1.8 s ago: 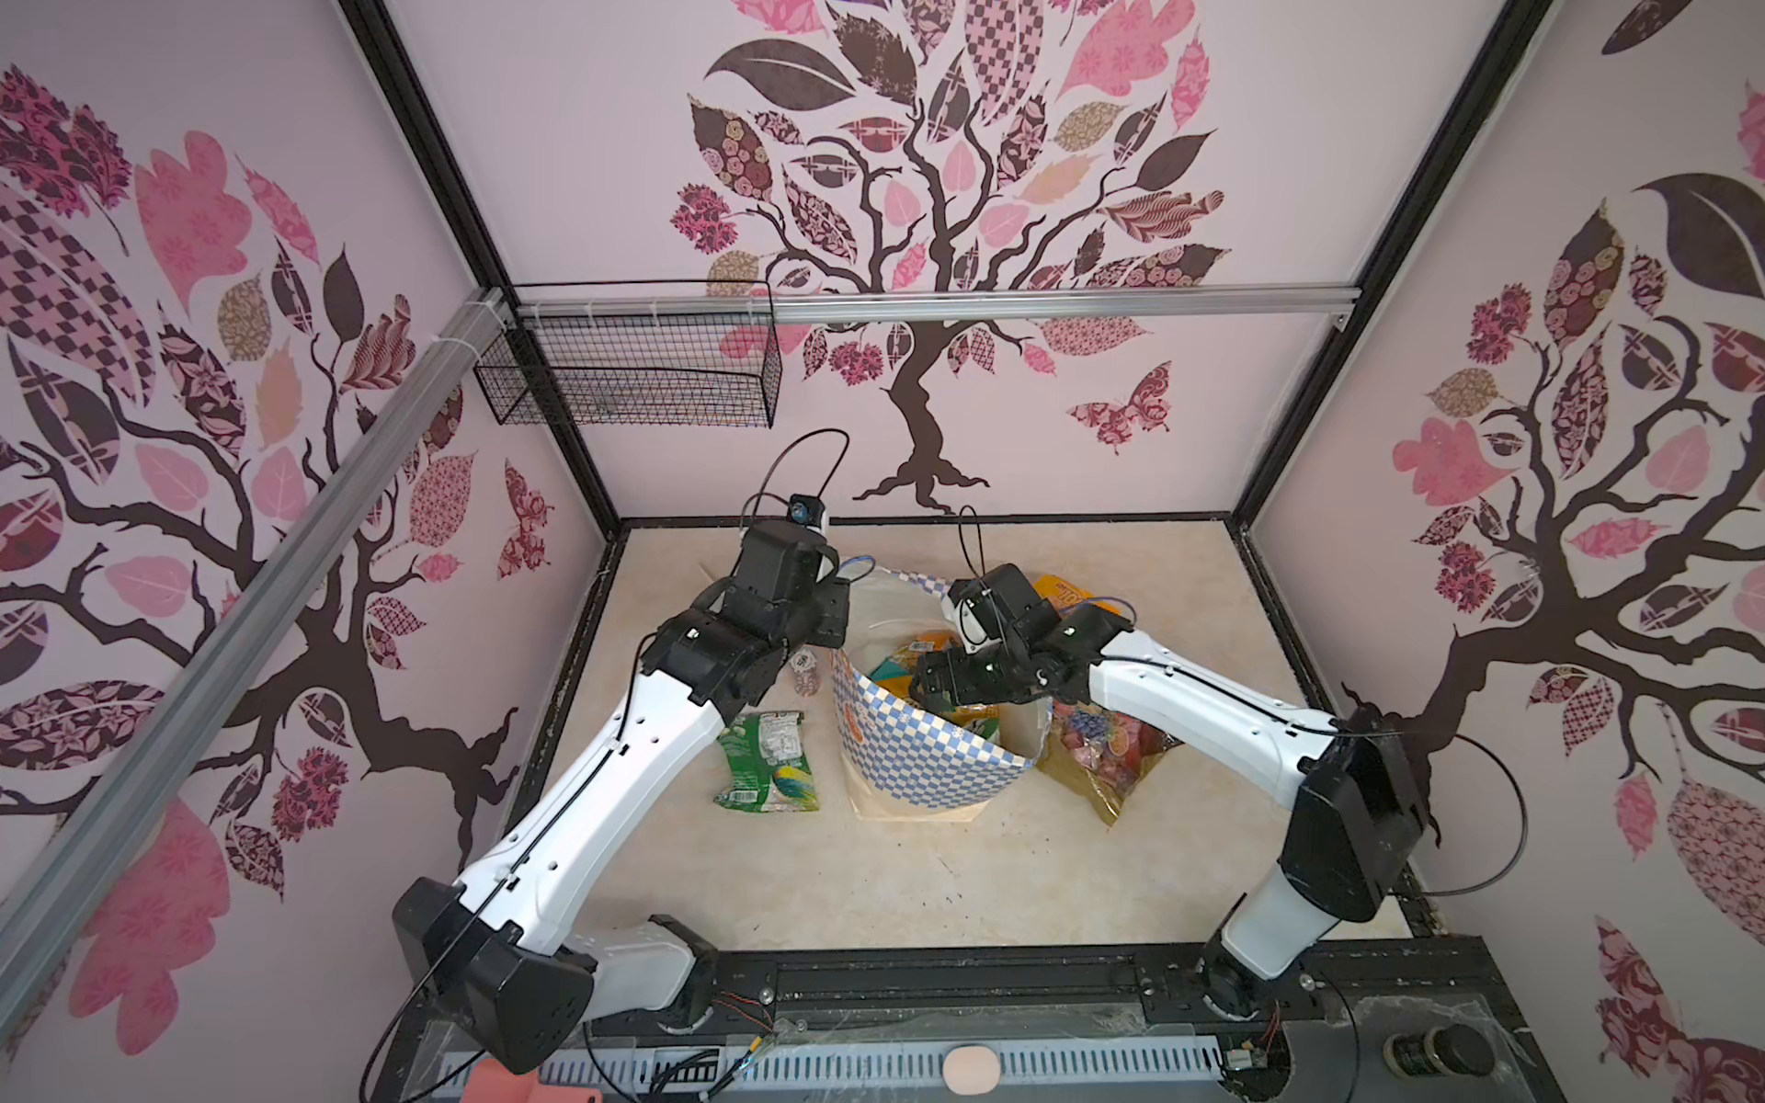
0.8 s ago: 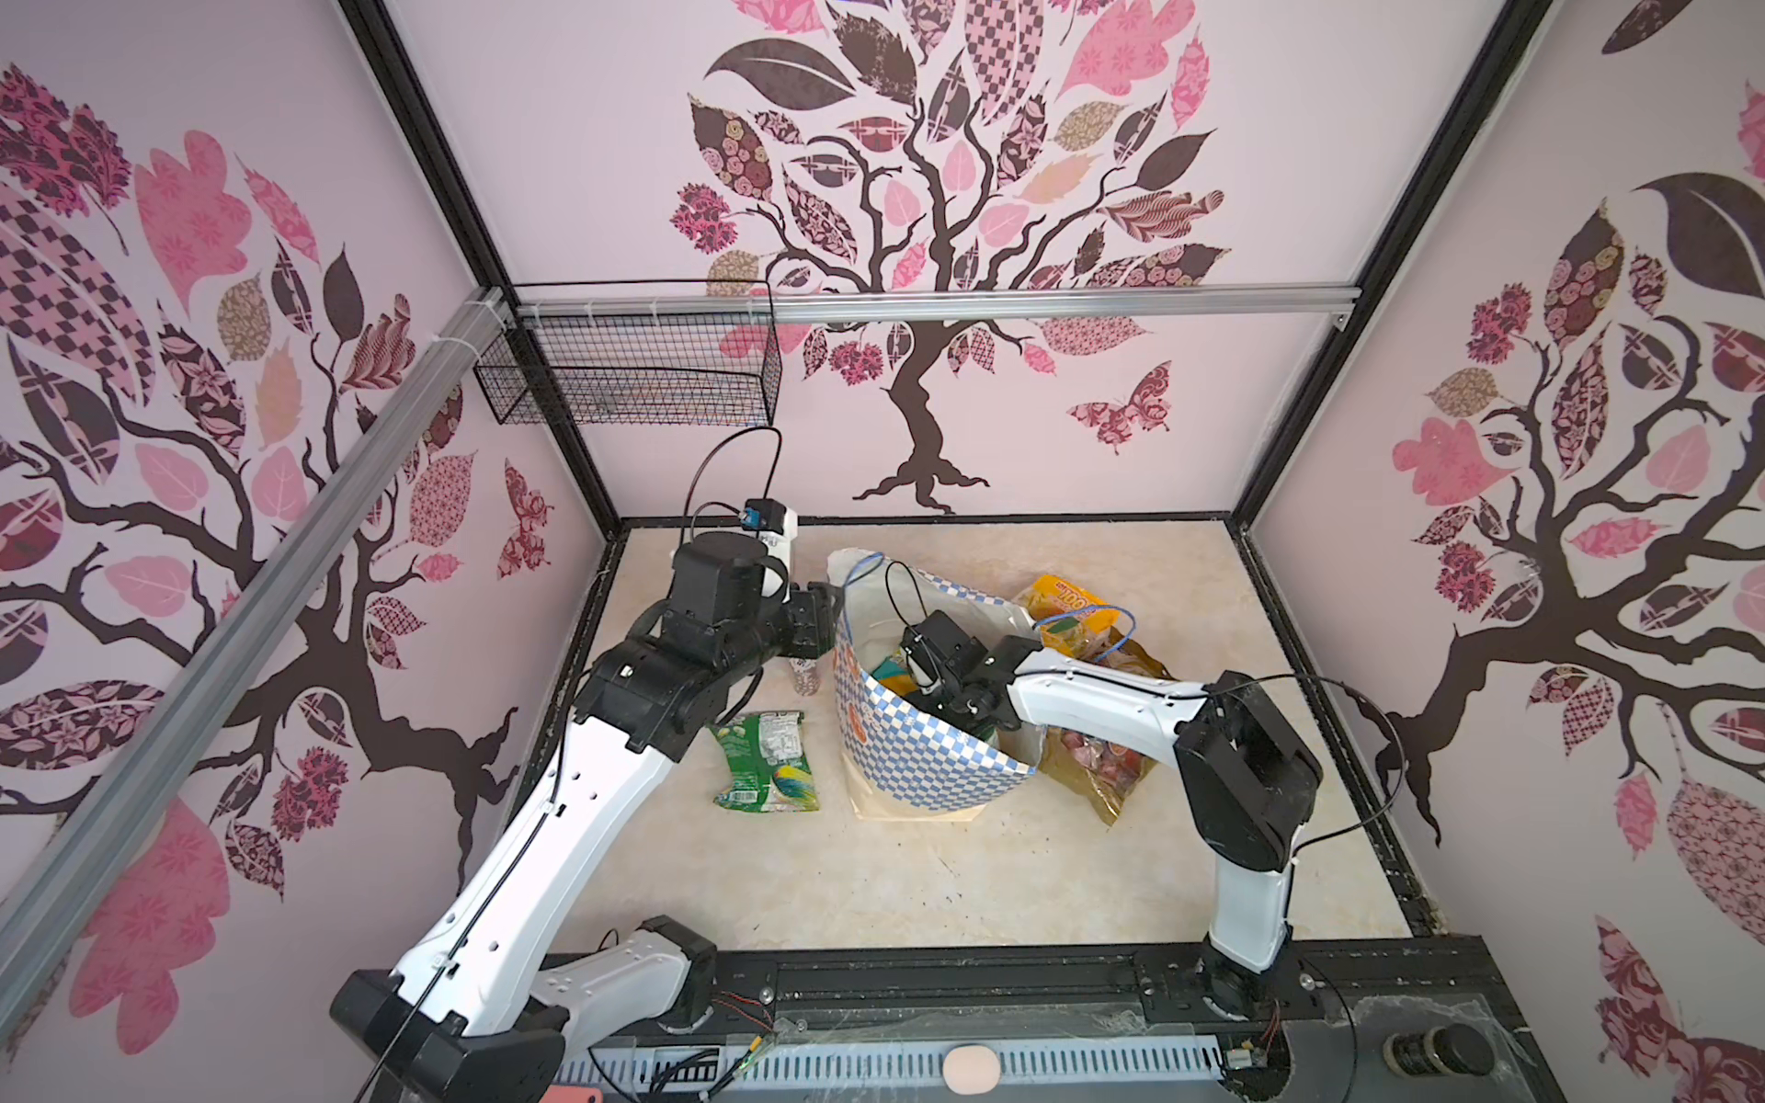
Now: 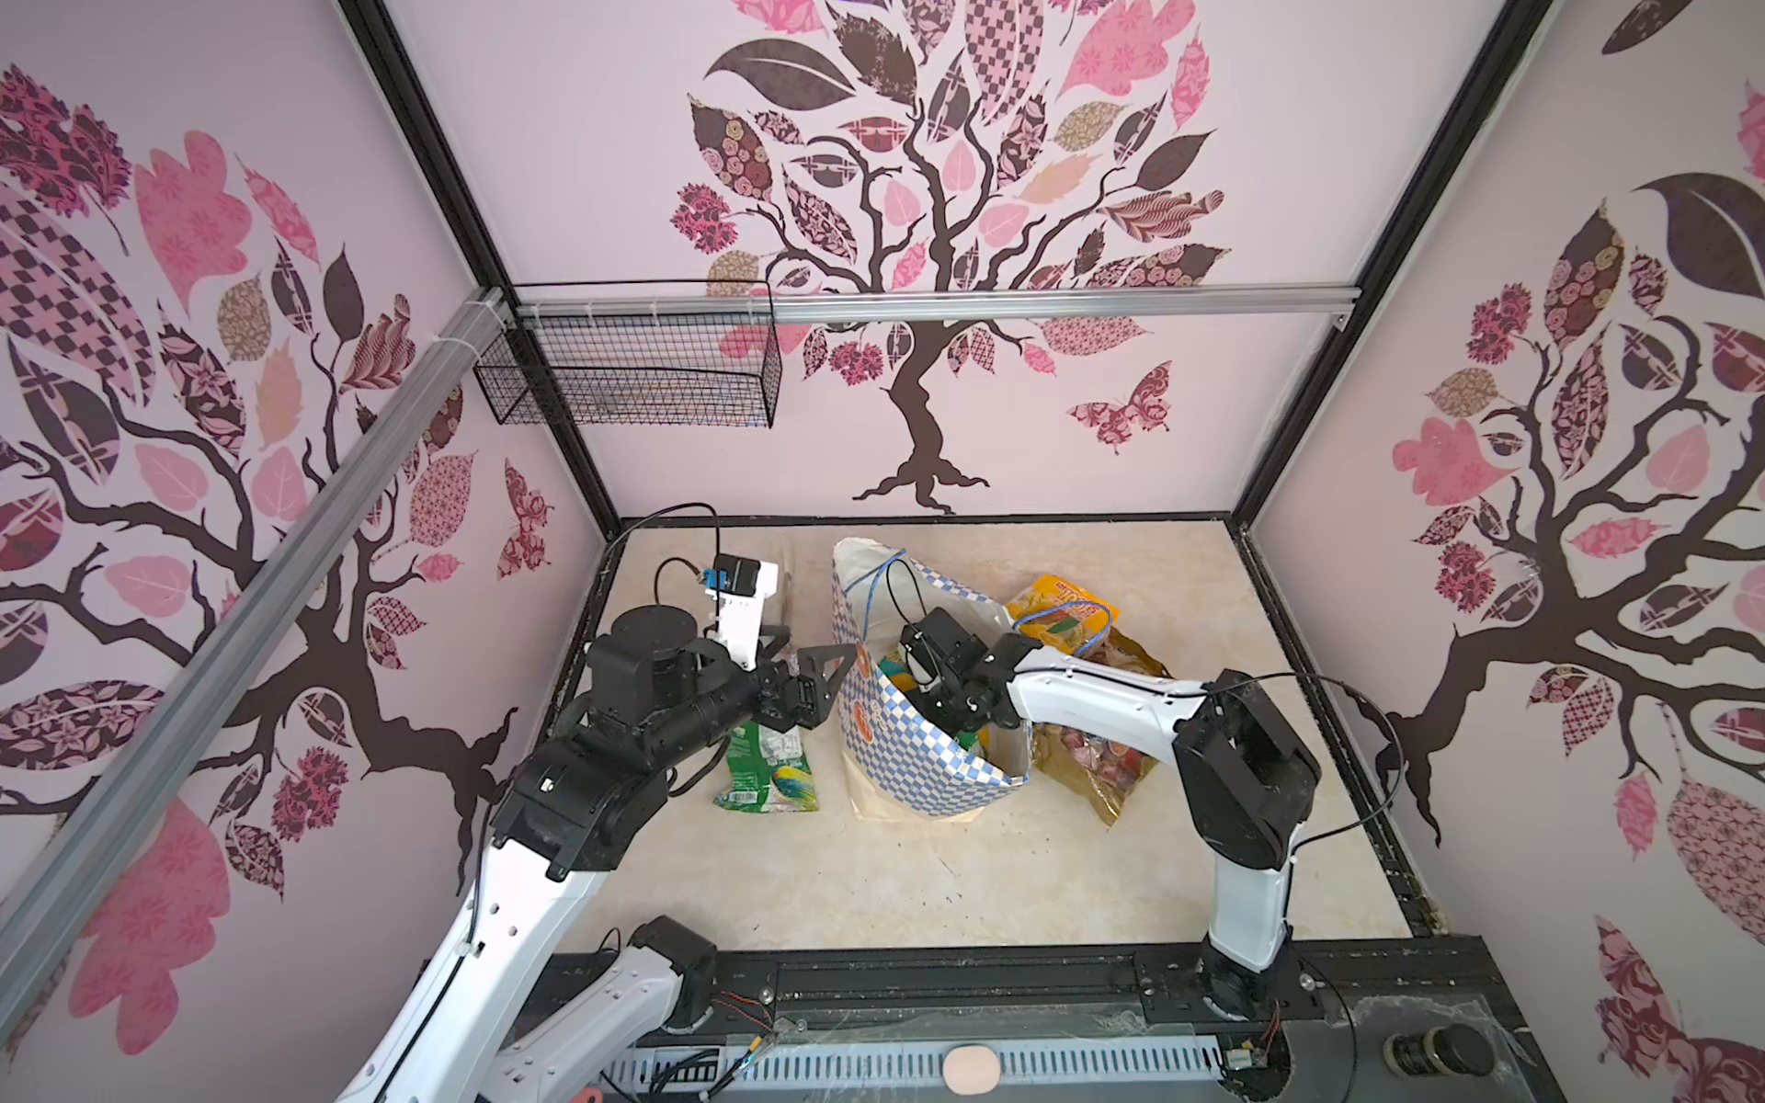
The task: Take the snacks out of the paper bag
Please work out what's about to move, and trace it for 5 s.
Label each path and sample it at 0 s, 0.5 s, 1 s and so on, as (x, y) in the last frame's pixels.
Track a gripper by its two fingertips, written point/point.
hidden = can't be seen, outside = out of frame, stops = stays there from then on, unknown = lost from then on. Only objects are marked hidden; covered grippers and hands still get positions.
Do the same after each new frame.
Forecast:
yellow snack bag: (935, 706) (924, 698) (924, 681) (921, 642) (924, 637) (967, 562) (1123, 548) (1169, 619) (1116, 755) (1076, 807) (1070, 792)
teal snack packet: (916, 689) (943, 725) hidden (918, 703) stops
large gold and red snack bag: (1117, 728) (1117, 728) (1117, 728) (1117, 728) (1117, 728) (1117, 728) (1117, 728) (1117, 728) (1119, 723) (1123, 715) (1135, 693)
robot's left gripper: (793, 633)/(856, 652) (800, 651)/(860, 675) (805, 660)/(863, 688) (806, 660)/(863, 689) (811, 662)/(866, 693) (818, 663)/(871, 697) (825, 657)/(876, 693) (861, 675)/(908, 722) (868, 671)/(919, 719) (858, 661)/(914, 704) (850, 656)/(908, 699)
robot's right gripper: (914, 724)/(917, 723) (920, 705)/(923, 704) (926, 682)/(929, 681) (922, 637)/(925, 636) (927, 635)/(930, 634) (979, 557)/(982, 556) (1129, 535)/(1133, 534) (1207, 627)/(1211, 627) (1127, 757)/(1130, 757) (1058, 817)/(1061, 817) (1077, 773)/(1080, 774)

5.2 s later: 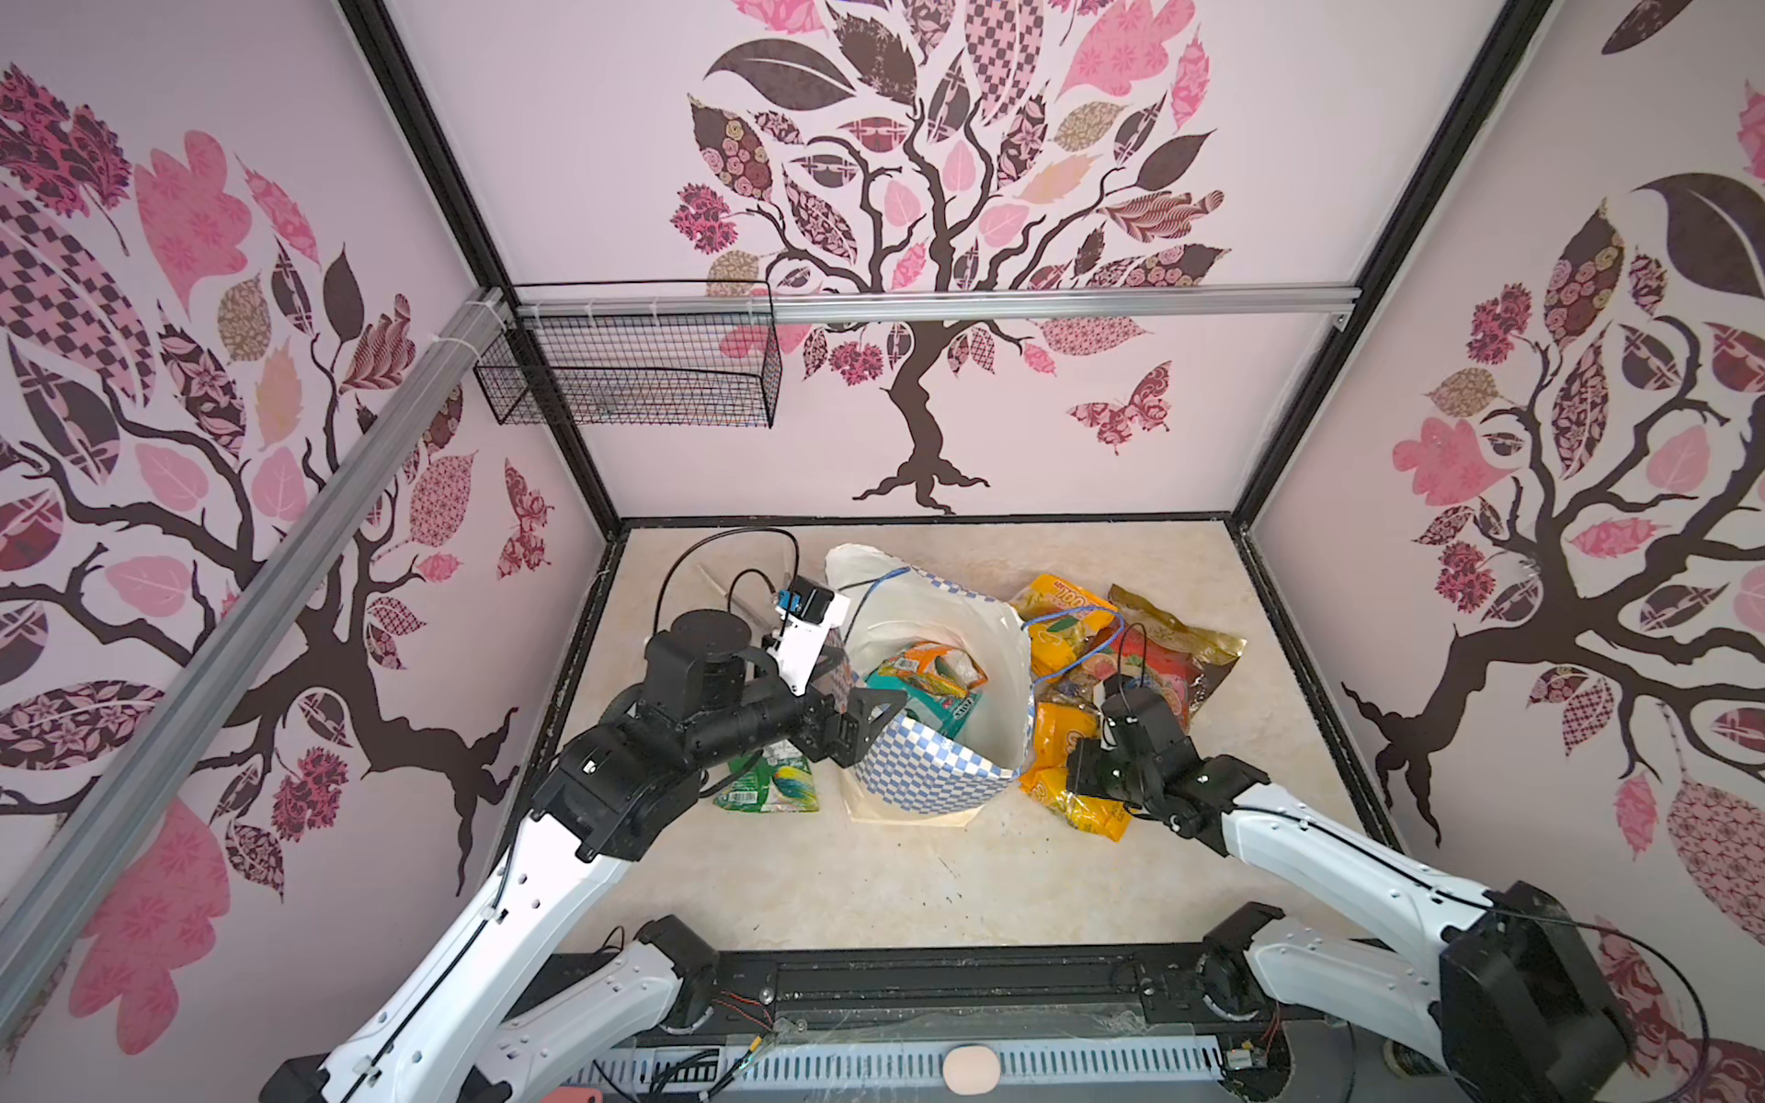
robot's left gripper: (846, 657)/(905, 699) (846, 658)/(905, 699) (841, 656)/(901, 697) (814, 653)/(879, 693) (799, 655)/(866, 694) stops
robot's right gripper: (1068, 761)/(1071, 762) (1034, 778)/(1062, 784) (1048, 713)/(1106, 725) (1053, 638)/(1099, 634) (965, 612)/(998, 601) (917, 638)/(971, 624) (907, 695)/(962, 678) (877, 730)/(935, 706) (869, 757)/(926, 736) (870, 755)/(901, 744) (890, 741)/(907, 735)

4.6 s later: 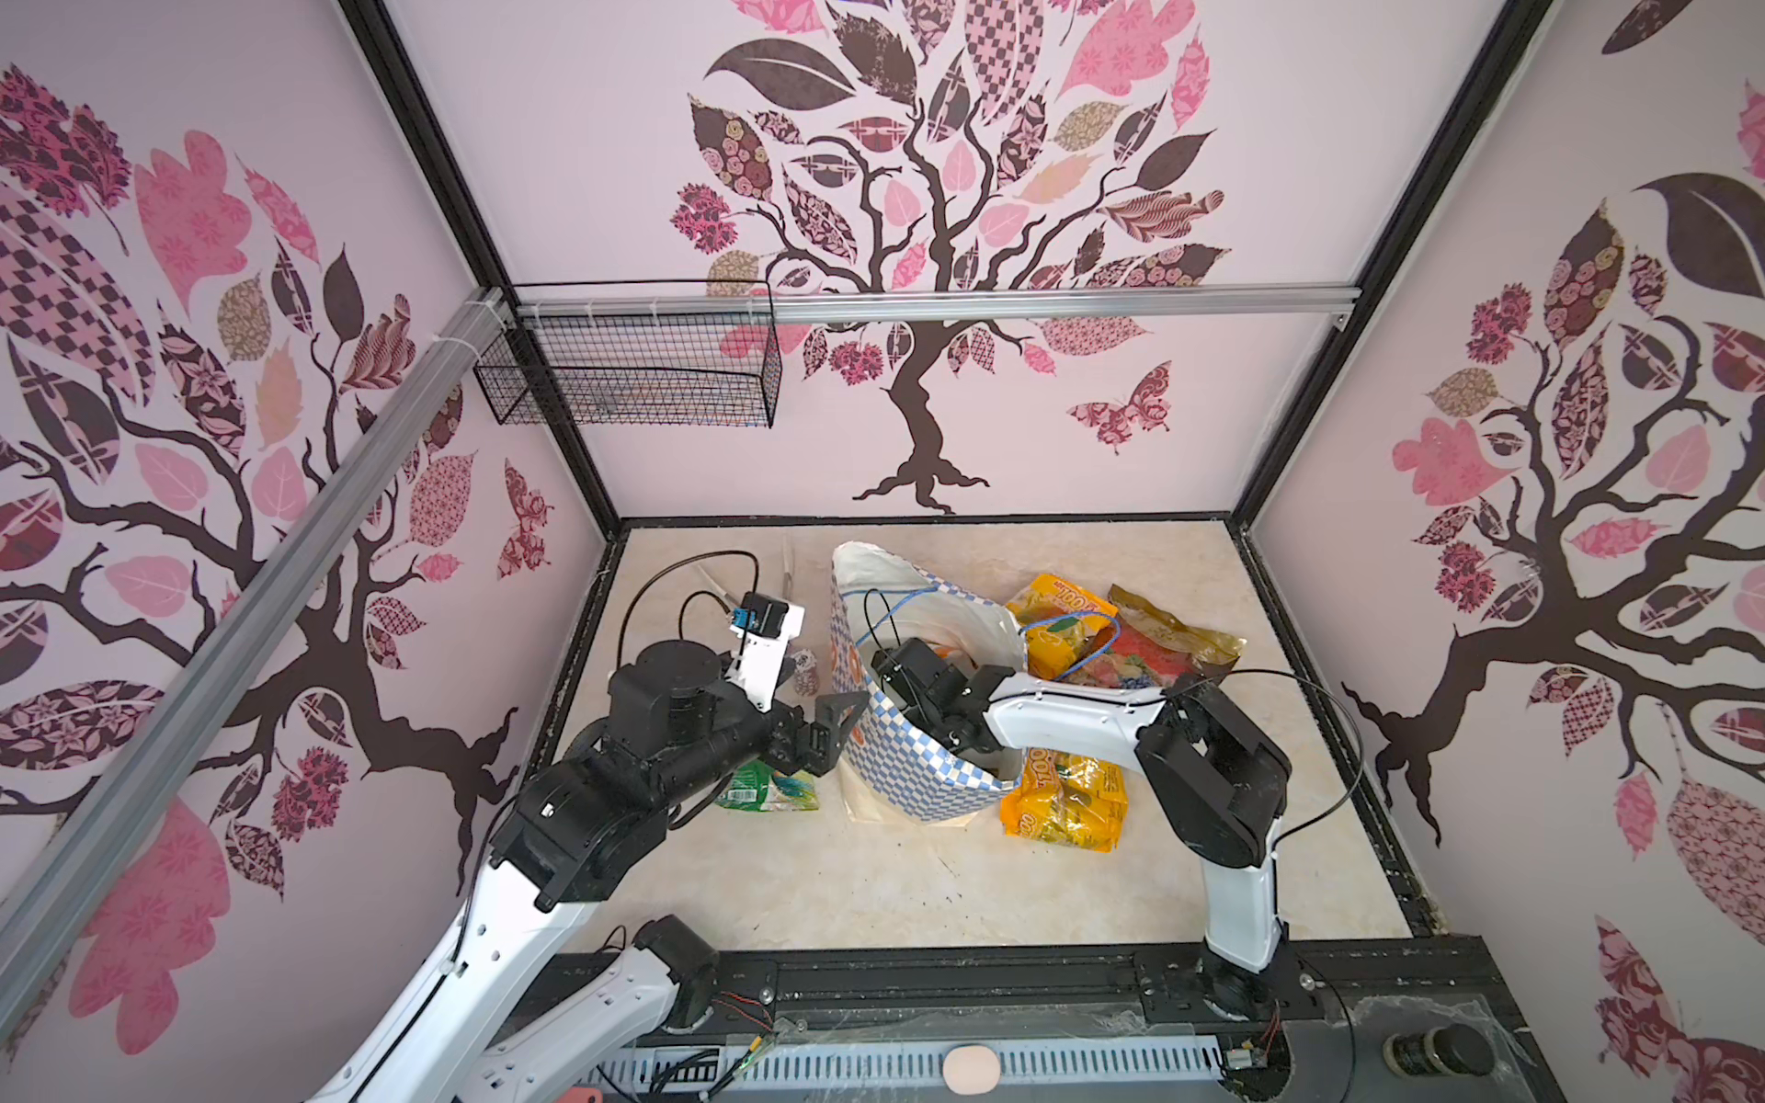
yellow-green snack packet: hidden hidden (910, 678) (922, 651) (970, 611) (1028, 570) (1168, 591) (1207, 672) (1163, 754) (1150, 776) (1149, 782)
robot's right gripper: (874, 750)/(896, 743) (892, 728)/(910, 722) (896, 694)/(915, 688) (914, 661)/(933, 655) (929, 648)/(948, 642) (1024, 584)/(1045, 579) (1219, 573)/(1244, 577) (1195, 689)/(1212, 698) (1160, 761)/(1174, 771) (1114, 760)/(1141, 787) (1119, 746)/(1165, 791)

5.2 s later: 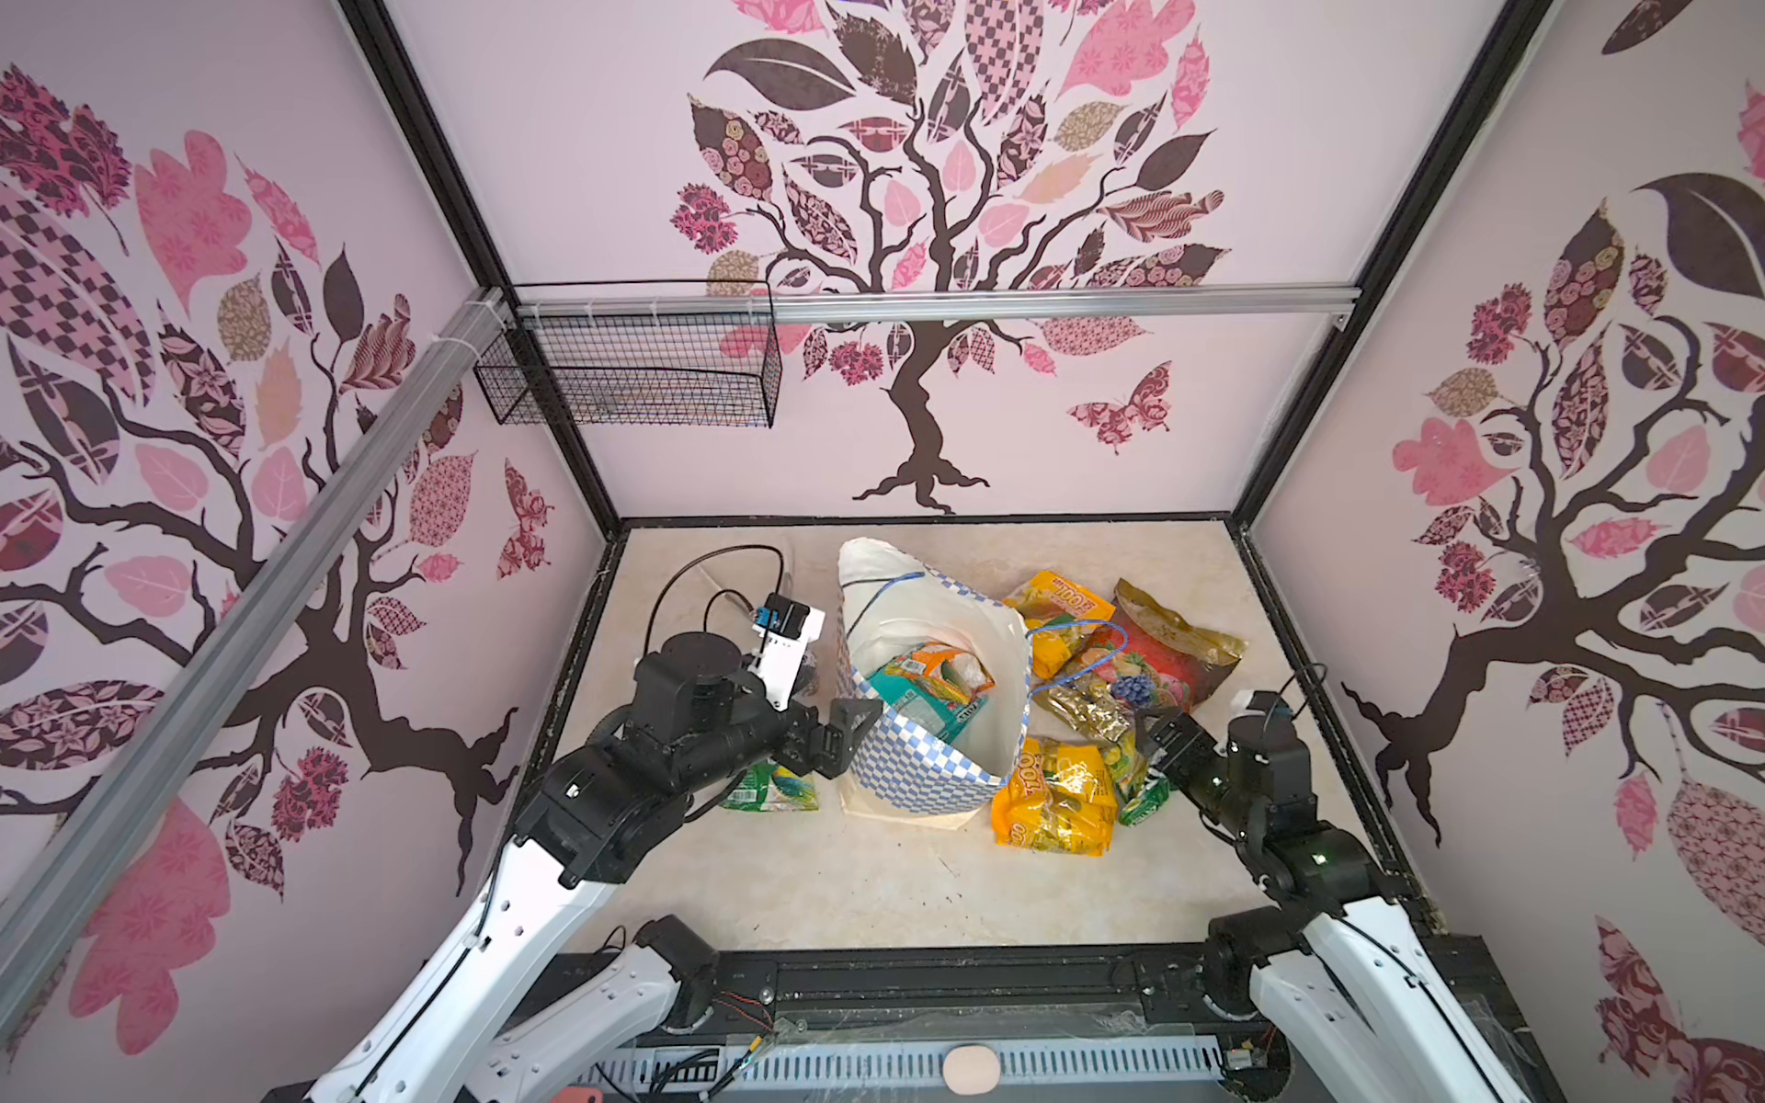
yellow-green snack packet: (1147, 780) (1161, 813) stops
robot's left gripper: (817, 674)/(882, 709) (812, 673)/(877, 709) (830, 653)/(893, 686) (896, 594)/(963, 619) (945, 611)/(1006, 634) (932, 645)/(985, 665) (909, 689)/(958, 710) (893, 692)/(938, 711) (900, 714)/(943, 731) (908, 721)/(930, 729) (920, 720)/(928, 722)
robot's right gripper: (1138, 713)/(1185, 759) (1148, 637)/(1191, 672) (1098, 628)/(1129, 640) (1026, 680)/(1060, 666) (1036, 691)/(1075, 674) stops

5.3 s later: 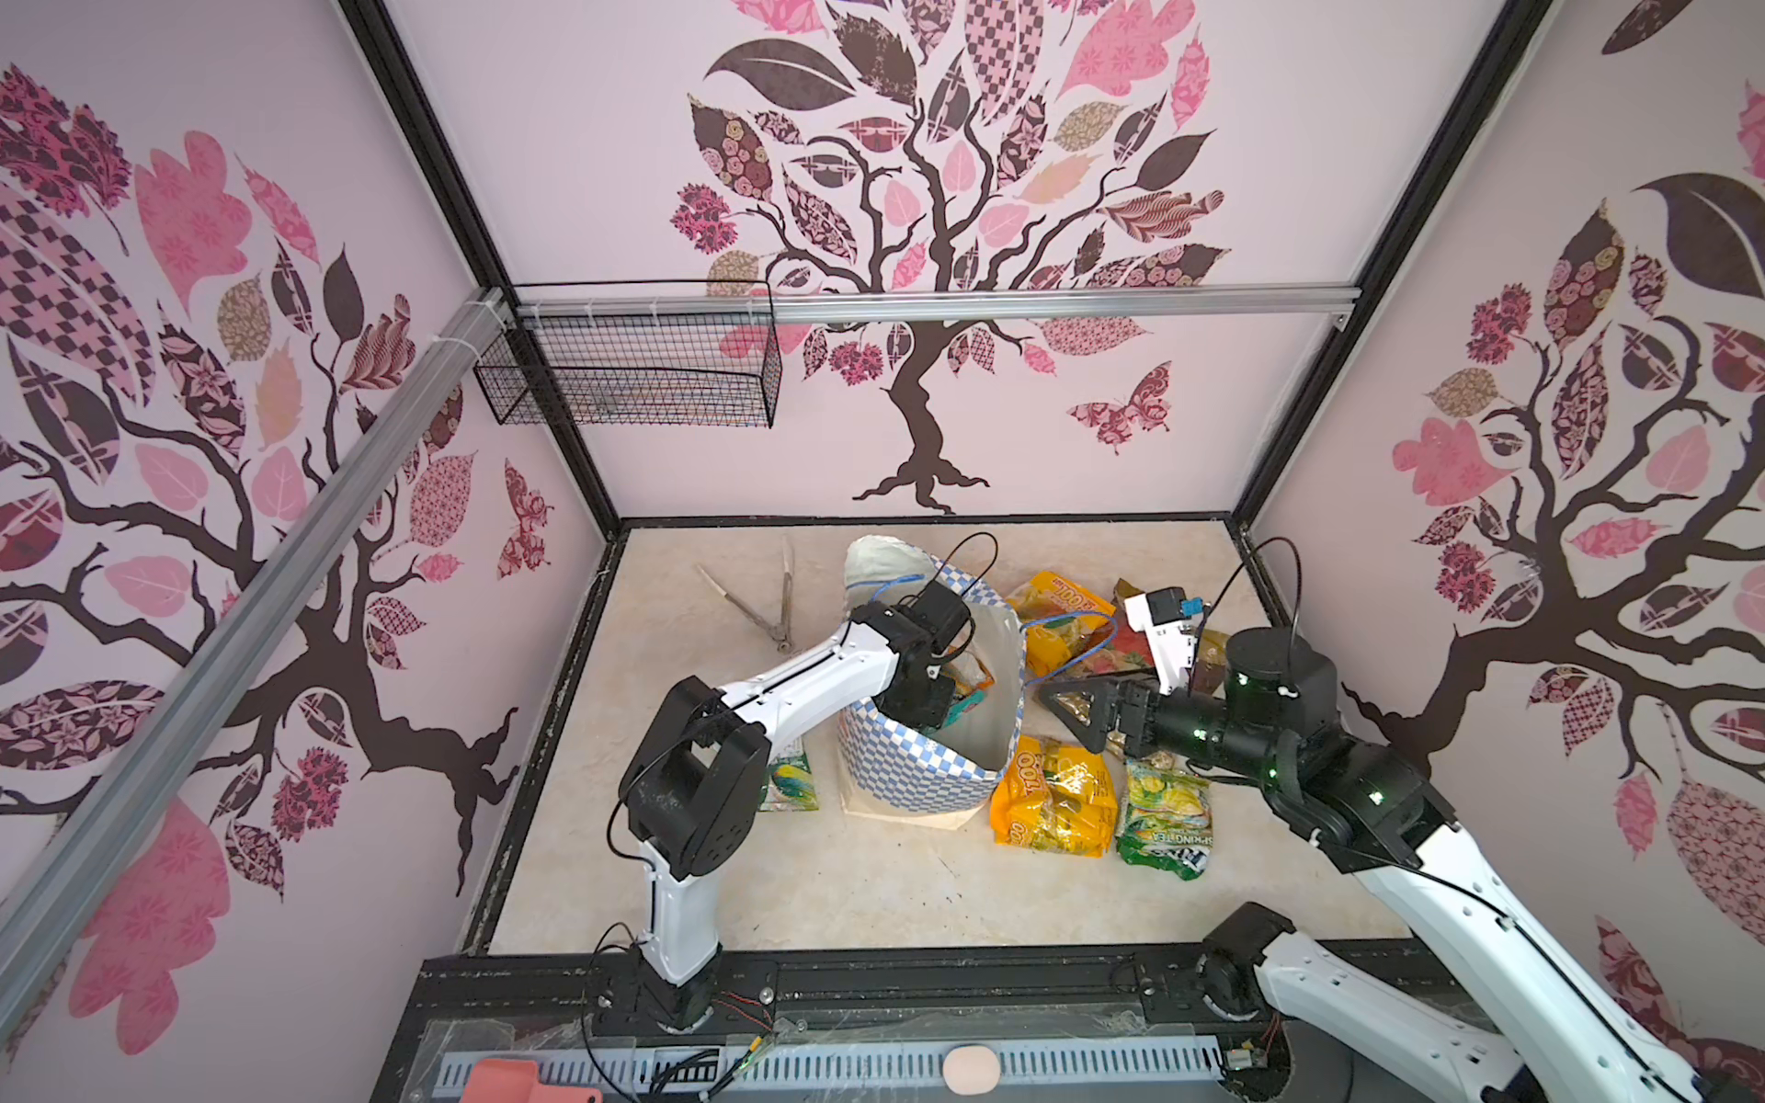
teal snack packet: (940, 695) (943, 684) (957, 659) (981, 625) (927, 571) (803, 499) (770, 548) (737, 597) (722, 631) (734, 643) (739, 648)
robot's left gripper: (916, 713)/(923, 715) (913, 693)/(920, 695) (924, 663)/(931, 665) (956, 633)/(963, 637) (933, 591)/(940, 595) (782, 539)/(792, 541) (681, 574)/(688, 572) (710, 615)/(716, 613) (720, 632)/(732, 626) (695, 595)/(734, 577) (764, 522)/(835, 522)
robot's right gripper: (1040, 692)/(1085, 683) (1039, 690)/(1085, 682) (1037, 685)/(1083, 679) (1036, 686)/(1082, 681) (1035, 680)/(1080, 676) (1051, 661)/(1099, 654) (912, 781)/(968, 707) (908, 797)/(965, 725) (924, 783)/(986, 719) (968, 720)/(1041, 680) (985, 693)/(1061, 657)

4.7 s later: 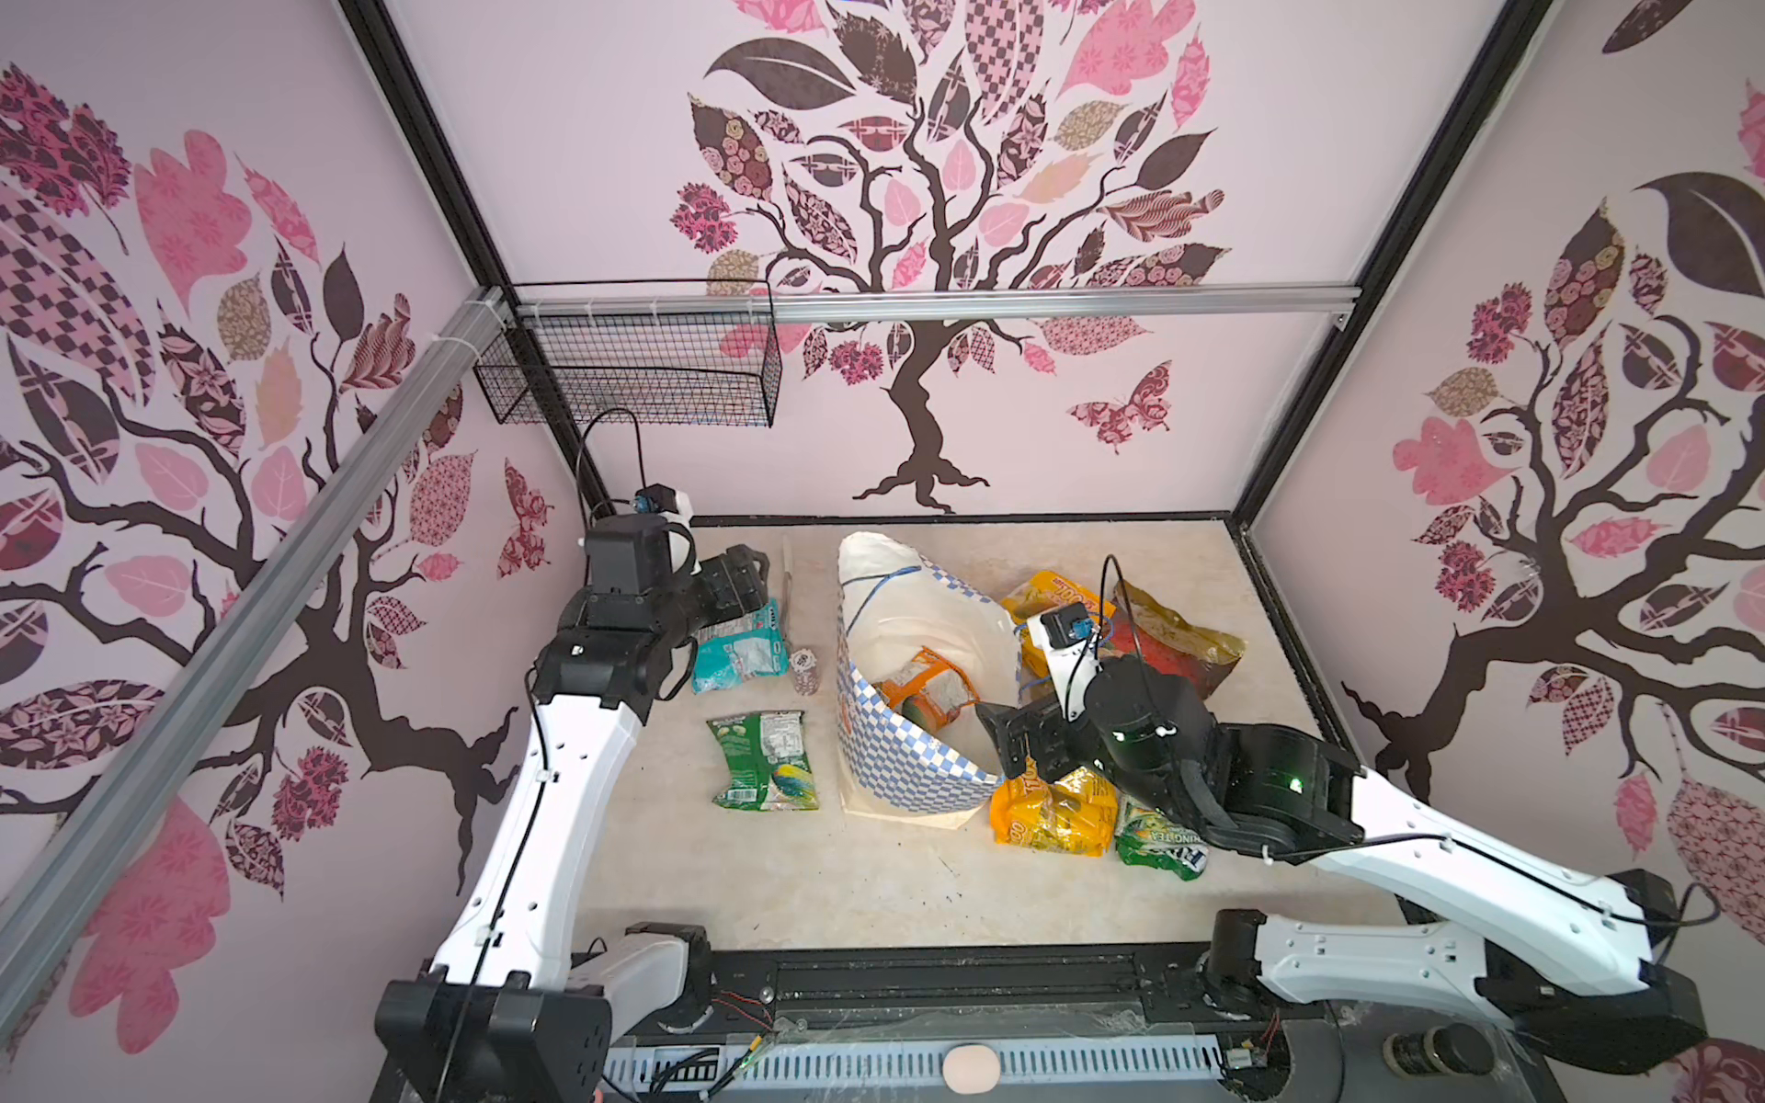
orange and white snack packet: (927, 692) (927, 692) (927, 692) (927, 692) (929, 691) (931, 690) (932, 688) (934, 681) (935, 674) (942, 653) (948, 615)
robot's left gripper: (709, 577)/(764, 560) (819, 518)/(893, 532) (930, 580)/(995, 601) (930, 632)/(986, 656) (904, 674)/(953, 696) (894, 687)/(941, 706) (878, 716)/(921, 737) (894, 739)/(921, 750) (903, 732)/(905, 733) (904, 706)/(906, 706) (911, 670)/(913, 671)
robot's right gripper: (977, 707)/(1052, 670) (994, 687)/(1071, 653) (1022, 686)/(1099, 660) (1032, 695)/(1108, 671) (1031, 696)/(1107, 671) (1029, 694)/(1105, 669) (1023, 699)/(1096, 674) (1017, 702)/(1089, 676) stops

